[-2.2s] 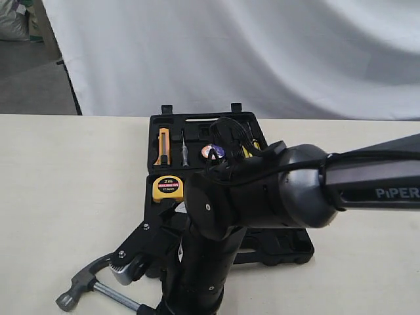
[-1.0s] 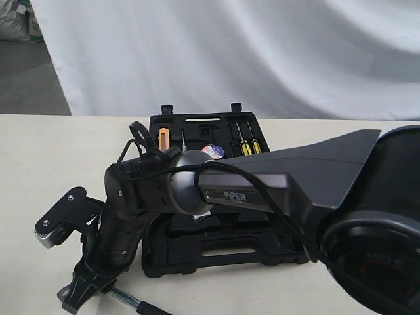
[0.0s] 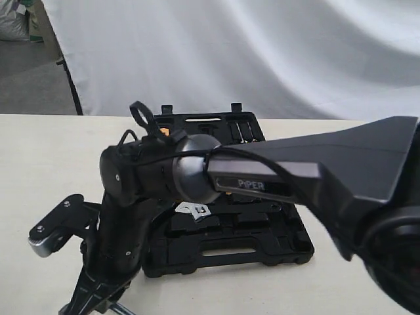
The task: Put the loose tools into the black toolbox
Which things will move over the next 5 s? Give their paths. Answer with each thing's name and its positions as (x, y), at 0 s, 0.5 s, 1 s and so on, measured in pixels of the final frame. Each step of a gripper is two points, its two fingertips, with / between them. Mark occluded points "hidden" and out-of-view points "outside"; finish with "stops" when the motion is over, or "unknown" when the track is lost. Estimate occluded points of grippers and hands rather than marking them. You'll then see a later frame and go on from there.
claw hammer with black handle: (135, 314) (183, 266) (236, 253) (236, 253) (236, 253) (236, 253) (251, 239) (234, 234) (220, 230) (220, 228) (219, 226)
robot's right gripper: (96, 310)/(107, 293) (137, 237)/(146, 222) (177, 197)/(177, 197) (181, 195)/(181, 195) (199, 190)/(199, 190) (195, 207)/(215, 190) (203, 216)/(209, 206) (184, 226)/(186, 214) (173, 238)/(172, 226) (174, 238)/(174, 226) (179, 240)/(180, 205)

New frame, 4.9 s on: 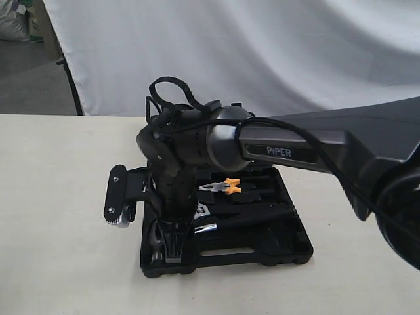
robot's right gripper: (177, 241)/(178, 207) (170, 221)/(175, 185) (168, 224)/(174, 188) (171, 213)/(173, 200) (172, 207)/(172, 206) (176, 190)/(176, 190) (185, 225)/(186, 225) (182, 197)/(182, 197) (219, 226)/(219, 226) (211, 153)/(211, 153) (233, 172)/(233, 172)

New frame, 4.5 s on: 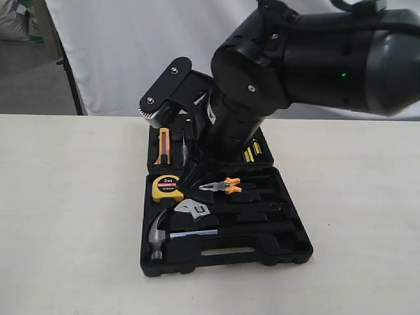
robot's right gripper: (211, 153)/(211, 153) (233, 172)/(233, 172) (240, 217)/(240, 217) (242, 272)/(242, 272) (309, 262)/(309, 262) (383, 256)/(383, 256) outside outside stops

